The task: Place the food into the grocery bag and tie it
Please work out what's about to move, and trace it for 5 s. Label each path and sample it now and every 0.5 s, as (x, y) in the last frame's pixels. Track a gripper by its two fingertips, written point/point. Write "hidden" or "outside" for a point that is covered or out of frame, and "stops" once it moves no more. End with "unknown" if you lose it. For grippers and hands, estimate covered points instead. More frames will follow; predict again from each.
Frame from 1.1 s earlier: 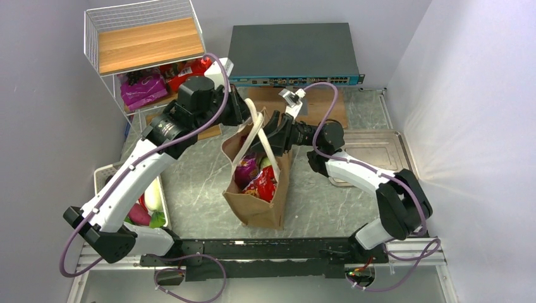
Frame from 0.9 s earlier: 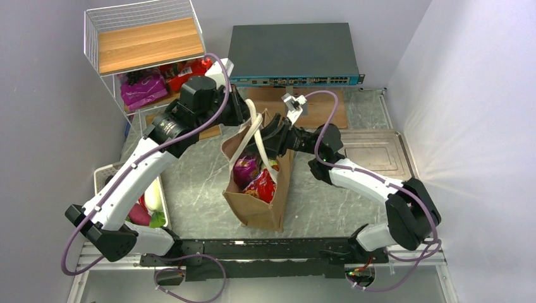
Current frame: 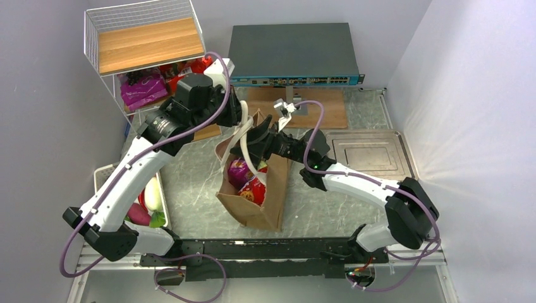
brown grocery tote bag: (254, 174) (248, 178) (231, 173) (231, 172) (236, 172) (241, 172) (247, 172) (254, 174) (255, 172) (256, 170) (258, 166)
red snack packet: (254, 189) (240, 192) (216, 181) (232, 183) (232, 186) (245, 182) (261, 174) (281, 161) (283, 158) stops
purple snack packet: (240, 172) (235, 173) (217, 163) (221, 162) (224, 166) (231, 152) (233, 146) (229, 150) hidden hidden hidden
robot's left gripper: (246, 111)/(246, 111) (246, 111)/(246, 111) (239, 107)/(239, 107) (239, 105)/(239, 105) (238, 107)/(238, 107) (235, 112)/(235, 112) (229, 117)/(229, 117) (223, 121)/(223, 121) (209, 137)/(209, 137) (208, 139)/(208, 139) (208, 141)/(208, 141)
robot's right gripper: (230, 150)/(233, 138) (221, 149)/(223, 137) (208, 142)/(207, 135) (204, 137)/(204, 136) (214, 140)/(215, 140) (238, 141)/(239, 141) (264, 136)/(265, 135) (279, 128)/(279, 127) (288, 127)/(289, 127) (295, 127)/(296, 127) (305, 125)/(305, 125)

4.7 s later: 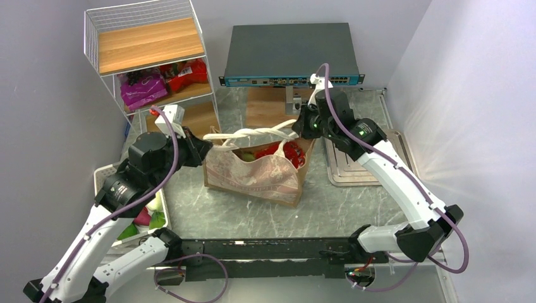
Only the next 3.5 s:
brown grocery tote bag: (257, 167) (259, 165) (257, 171) (292, 144) (299, 136) stops
red snack packet: (286, 154) (283, 154) (286, 161) hidden (338, 141) (337, 142) stops
robot's left gripper: (208, 141)/(208, 141) (206, 150)/(206, 150) (198, 173)/(198, 173) (140, 191)/(140, 191) (125, 195)/(125, 194) (131, 186)/(133, 172) (137, 173)/(149, 153) (179, 140)/(202, 135)
robot's right gripper: (298, 126)/(298, 126) (311, 132)/(312, 132) (307, 142)/(307, 142) (350, 135)/(350, 136) (356, 123)/(357, 124) (345, 113)/(361, 128) (351, 109)/(372, 125) (350, 115)/(375, 126)

